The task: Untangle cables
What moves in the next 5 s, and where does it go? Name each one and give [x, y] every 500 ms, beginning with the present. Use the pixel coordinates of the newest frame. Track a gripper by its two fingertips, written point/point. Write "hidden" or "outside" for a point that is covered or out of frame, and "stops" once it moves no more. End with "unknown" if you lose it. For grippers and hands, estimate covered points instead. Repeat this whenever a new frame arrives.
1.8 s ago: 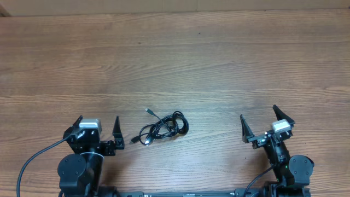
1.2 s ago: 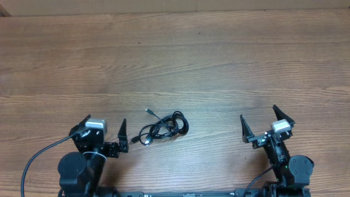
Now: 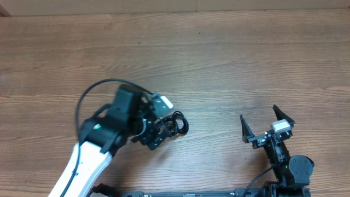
tangled black cable bundle: [165, 127] [165, 127] [165, 127] [166, 127] [164, 128] [170, 124] [194, 110] [194, 102] [194, 94] [194, 87] [193, 81]
robot's left gripper: [149, 111]/[168, 133] [152, 119]/[168, 139] [152, 120]/[168, 140] [154, 126]/[167, 143] [163, 136]/[163, 137] [172, 125]/[172, 125] [192, 118]/[192, 118] [192, 121]/[192, 122] [183, 105]/[183, 105] [184, 95]/[184, 95] [183, 93]/[183, 93]
robot's right gripper: [243, 116]/[272, 106] [243, 116]/[272, 106] [243, 116]/[272, 106] [243, 116]/[272, 106] [243, 116]/[272, 106] [243, 116]/[272, 106] [243, 116]/[272, 106] [242, 116]/[270, 106] [243, 118]/[266, 110] [234, 107]/[251, 95] [228, 99]/[235, 81]

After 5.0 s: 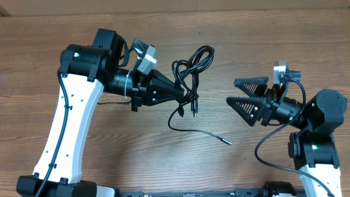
tangled black cable bundle: [193, 81] [203, 89] [212, 97] [218, 101] [219, 101] [220, 102] [221, 102] [221, 102] [217, 100] stops
robot's left gripper: [183, 93]/[183, 93] [196, 104]/[196, 105] [199, 108]/[199, 108] [206, 114]/[206, 115] [206, 114]/[206, 115] [209, 118]/[209, 118] stops
robot's right gripper: [228, 99]/[235, 81] [223, 91]/[228, 72] [222, 89]/[227, 67] [222, 87]/[226, 69] [224, 82]/[225, 75] [218, 88]/[219, 79] [218, 93]/[220, 75] [224, 82]/[224, 77] [223, 81]/[223, 81] [231, 70]/[231, 70] [243, 62]/[248, 61]

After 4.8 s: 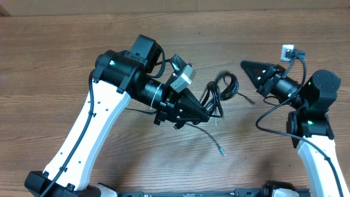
tangled black cable bundle: [219, 100] [209, 103] [199, 105] [193, 106] [195, 101] [199, 95] [202, 96] [201, 98] [199, 99] [193, 103] [188, 105]
robot's left gripper: [209, 117]/[209, 118] [208, 119]/[208, 119] [195, 118]/[195, 118] [190, 106]/[190, 107] [192, 99]/[192, 99] [199, 98]/[199, 98] [202, 99]/[202, 99] [201, 99]/[201, 99] [198, 100]/[198, 100] [194, 99]/[194, 99] [178, 96]/[178, 96]
robot's right gripper: [244, 62]/[244, 62] [239, 67]/[243, 64] [238, 71]/[239, 68] [222, 85]/[222, 83] [207, 97]/[206, 93] [206, 95]/[206, 91] [205, 93]/[205, 92] [205, 93]/[205, 93] [205, 94]/[205, 94] [207, 100]/[207, 100] [210, 103]/[210, 103]

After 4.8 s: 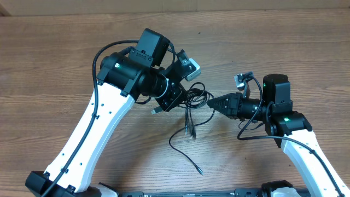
tangled black cable bundle: [191, 107] [183, 103] [193, 97] [205, 95] [207, 94] [209, 93] [208, 92] [207, 94] [201, 96] [197, 95] [193, 96]
robot's left gripper: [185, 98]/[185, 98] [174, 95]/[174, 95] [186, 92]/[186, 93] [197, 91]/[197, 91] [200, 89]/[200, 89] [201, 89]/[201, 90] [202, 90]/[202, 90] [195, 86]/[195, 86] [183, 81]/[183, 81] [173, 81]/[173, 81] [164, 74]/[164, 75]
robot's right gripper: [209, 104]/[209, 104] [209, 102]/[212, 103] [204, 99]/[212, 102] [203, 97]/[208, 97] [201, 98]/[204, 99] [197, 95]/[201, 97] [200, 94]/[201, 94] [200, 97]/[200, 97] [199, 99]/[199, 99] [197, 101]/[197, 101] [197, 103]/[197, 103]

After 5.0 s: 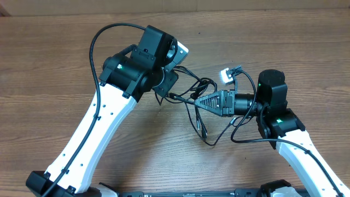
tangled black cable bundle: [193, 96] [192, 94] [187, 90] [179, 86] [171, 81] [162, 77] [172, 89] [182, 102] [188, 107] [191, 107] [194, 102]
robot's left gripper: [164, 74]/[164, 75] [162, 68]/[162, 68] [154, 63]/[154, 63] [150, 61]/[150, 62] [148, 61]/[148, 61] [155, 67]/[155, 67] [164, 84]/[164, 85] [176, 96]/[176, 97] [181, 94]/[181, 95] [180, 91]/[181, 109] [179, 100]/[180, 120]
robot's right gripper: [197, 103]/[197, 103] [197, 103]/[197, 103] [196, 103]/[196, 103] [196, 103]/[196, 104] [195, 103]/[198, 104] [195, 102]/[200, 105] [197, 98]/[207, 106] [197, 95]/[207, 106] [199, 101]/[200, 102] [200, 101]/[200, 101] [202, 89]/[202, 89]

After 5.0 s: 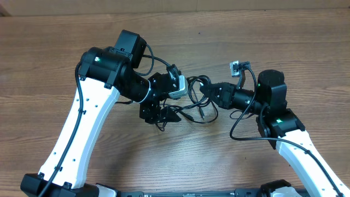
tangled black cable bundle: [194, 102] [186, 100] [182, 95] [184, 89] [184, 88] [184, 88] [184, 90] [185, 91] [183, 93] [177, 93] [174, 93]
robot's left gripper: [179, 100]/[180, 120] [180, 77]/[188, 106] [171, 72]/[192, 87] [184, 74]/[205, 87] [170, 71]/[197, 73] [169, 70]/[196, 71] [184, 73]/[191, 73] [185, 72]/[193, 73] [189, 73]/[190, 73] [170, 75]/[170, 75] [168, 75]/[168, 75]
robot's right gripper: [202, 89]/[202, 89] [198, 87]/[198, 87] [200, 76]/[200, 76] [203, 69]/[203, 69] [203, 68]/[203, 68] [202, 69]/[202, 69] [202, 71]/[202, 71] [201, 72]/[201, 72] [200, 74]/[201, 73] [199, 78]/[201, 77] [200, 78]/[201, 77]

